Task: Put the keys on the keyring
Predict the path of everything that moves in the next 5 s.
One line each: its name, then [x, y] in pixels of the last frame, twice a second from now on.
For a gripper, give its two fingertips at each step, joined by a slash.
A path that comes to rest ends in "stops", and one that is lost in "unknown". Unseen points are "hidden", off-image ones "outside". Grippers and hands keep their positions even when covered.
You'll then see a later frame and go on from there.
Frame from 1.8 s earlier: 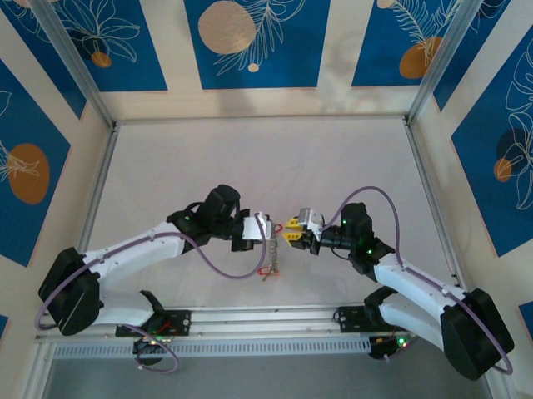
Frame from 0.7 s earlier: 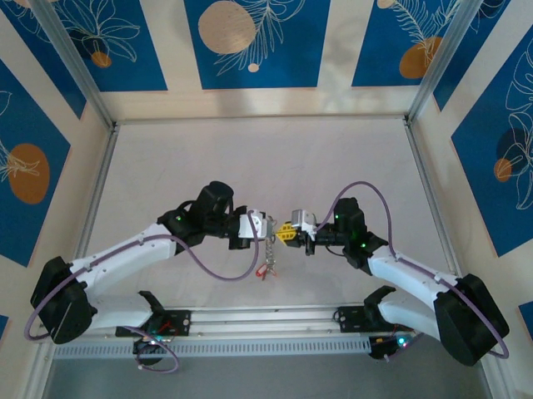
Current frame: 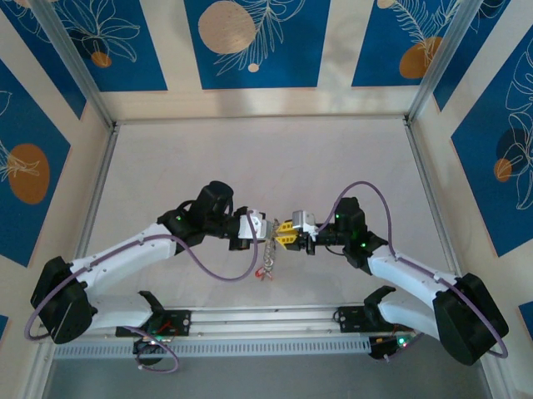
large metal keyring disc: [271, 245] [268, 246] [269, 244] [269, 242] [268, 241] [269, 242] [268, 242] [268, 242] [270, 240] [272, 236] [268, 227]
key with red tag: [260, 273] [257, 273] [257, 272] [258, 271] [260, 270] [261, 268] [261, 269] [261, 269] [262, 268] [264, 267] [268, 257]
key with red tag: [268, 276] [261, 274] [261, 272] [262, 269] [267, 267] [276, 267] [272, 270] [273, 268] [277, 266] [277, 263] [278, 253]
robot's left gripper: [270, 234]/[270, 234] [270, 234]/[270, 234] [270, 230]/[270, 230] [268, 229]/[268, 229] [267, 230]/[267, 230] [266, 229]/[266, 229] [266, 228]/[266, 228] [266, 228]/[266, 228] [266, 229]/[266, 229] [267, 220]/[268, 227] [241, 184]/[253, 203]
robot's right gripper: [277, 238]/[277, 231] [274, 237]/[274, 234] [275, 233]/[275, 231] [277, 243]/[280, 228] [272, 241]/[274, 231] [271, 235]/[273, 231] [272, 234]/[273, 230] [275, 230]/[275, 229] [281, 226]/[281, 226] [279, 220]/[279, 220] [280, 209]/[279, 208]

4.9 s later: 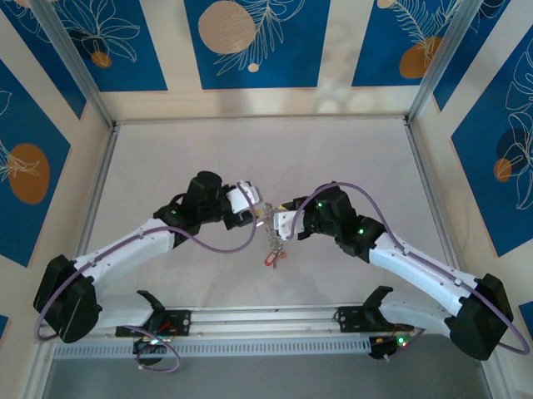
large metal keyring disc: [272, 229] [256, 221] [240, 214] [224, 206] [240, 210] [253, 211] [263, 210] stops
key with red tag: hidden hidden hidden [231, 227] [226, 201] [232, 193] [239, 192] stops
key with red tag: [271, 259] [259, 249] [247, 239] [236, 229] [234, 236] [237, 237] [242, 234] stops
key with red tag: [281, 255] [267, 246] [252, 237] [238, 229] [255, 228] [260, 234] stops
robot's left gripper: [251, 194]/[258, 210] [192, 165]/[221, 177] [179, 166]/[209, 173] [161, 165]/[192, 169] [161, 165]/[192, 170] [166, 171]/[196, 176] [165, 178]/[194, 182] [148, 189]/[179, 187] [150, 196]/[182, 197] [168, 197]/[196, 204] [160, 191]/[189, 194]
robot's right gripper: [279, 211]/[279, 210] [278, 203]/[278, 203] [259, 188]/[258, 187] [235, 185]/[235, 184] [260, 189]/[260, 189] [287, 201]/[288, 201] [299, 201]/[299, 199] [311, 202]/[312, 196] [305, 191]/[329, 167] [326, 200]/[353, 192] [333, 194]/[359, 190]

